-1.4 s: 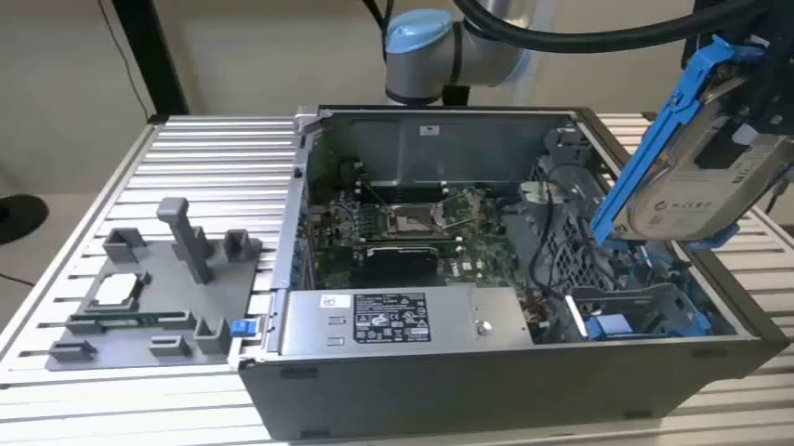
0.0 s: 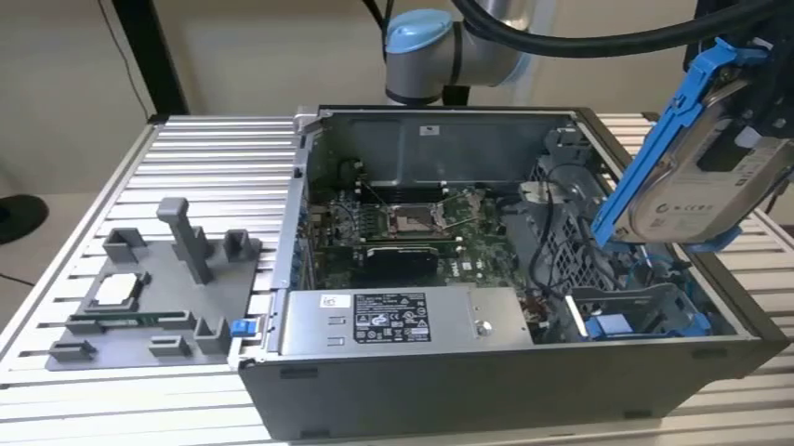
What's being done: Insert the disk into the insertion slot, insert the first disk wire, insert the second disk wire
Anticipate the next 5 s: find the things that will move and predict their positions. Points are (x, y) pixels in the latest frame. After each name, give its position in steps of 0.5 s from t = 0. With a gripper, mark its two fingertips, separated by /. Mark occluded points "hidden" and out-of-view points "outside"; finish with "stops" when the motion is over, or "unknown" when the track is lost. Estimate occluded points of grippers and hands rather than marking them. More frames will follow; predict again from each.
hard disk in blue caddy: (711, 154) (713, 159) (716, 165) (716, 170) (714, 175) (712, 180) (711, 182) (709, 183) (708, 183) (706, 184) (703, 189)
gripper: (702, 157)/(702, 157) (705, 161)/(705, 161) (706, 165)/(706, 165) (706, 170)/(706, 170) (703, 176)/(703, 176) (700, 181)/(700, 181) (699, 184)/(699, 184) stops

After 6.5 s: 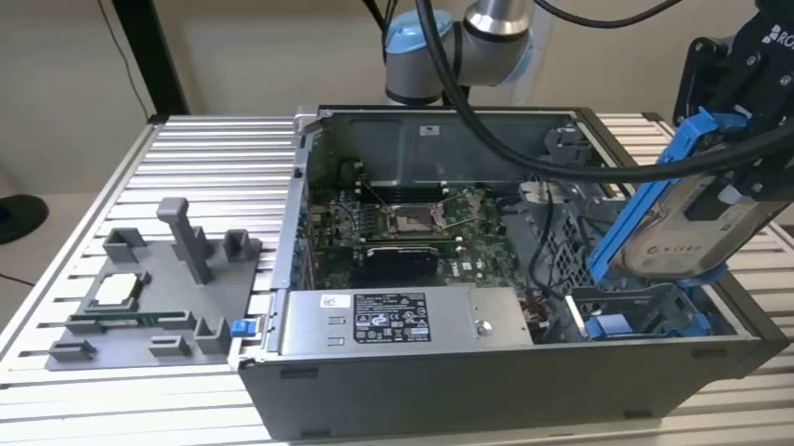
hard disk in blue caddy: (691, 204) (685, 213) (680, 221) (674, 229) (669, 237) (665, 244) stops
gripper: (689, 203)/(689, 203) (681, 217)/(681, 217) (675, 224)/(675, 224) (671, 229)/(671, 229) (671, 234)/(671, 234) (672, 239)/(672, 239) (671, 242)/(671, 242) stops

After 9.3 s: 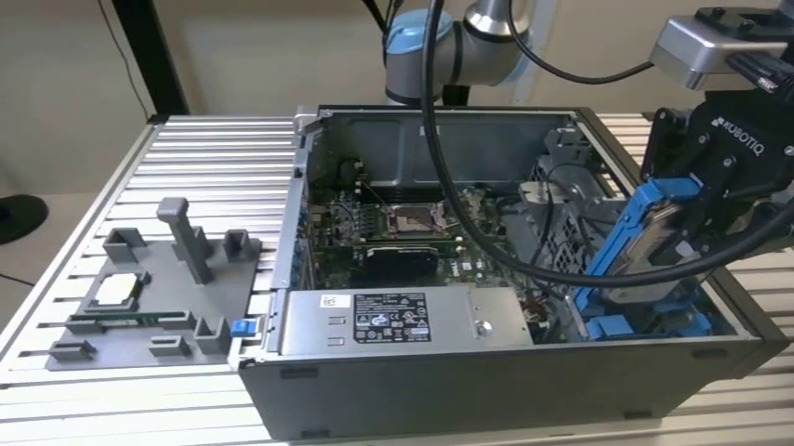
hard disk in blue caddy: (651, 253) (652, 253) (652, 256) (649, 264) (649, 264) (649, 263) (649, 261) (651, 258) (653, 256) (653, 256) (642, 274)

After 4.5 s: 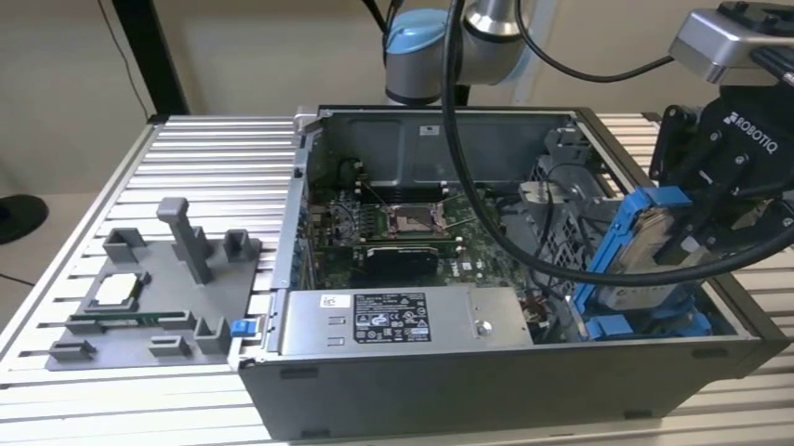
hard disk in blue caddy: (653, 256) (642, 274) (632, 292) (622, 309) (612, 327) stops
gripper: (658, 245)/(658, 245) (658, 245)/(658, 245) (658, 245)/(658, 245) (641, 199)/(700, 276) (640, 199)/(700, 276) (641, 199)/(701, 276) (643, 196)/(703, 273) (642, 194)/(703, 271) (641, 193)/(701, 269) (638, 189)/(697, 264) (636, 187)/(694, 260)

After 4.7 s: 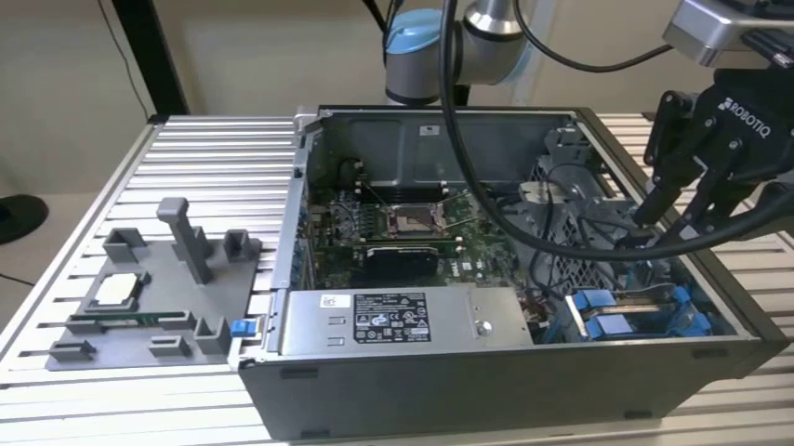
gripper: (637, 188)/(696, 263) (636, 186)/(693, 258) (637, 185)/(695, 258) (638, 187)/(695, 260) (637, 189)/(693, 261) (635, 192)/(691, 264) (634, 190)/(688, 260) (631, 190)/(685, 260) (630, 191)/(682, 261) stops

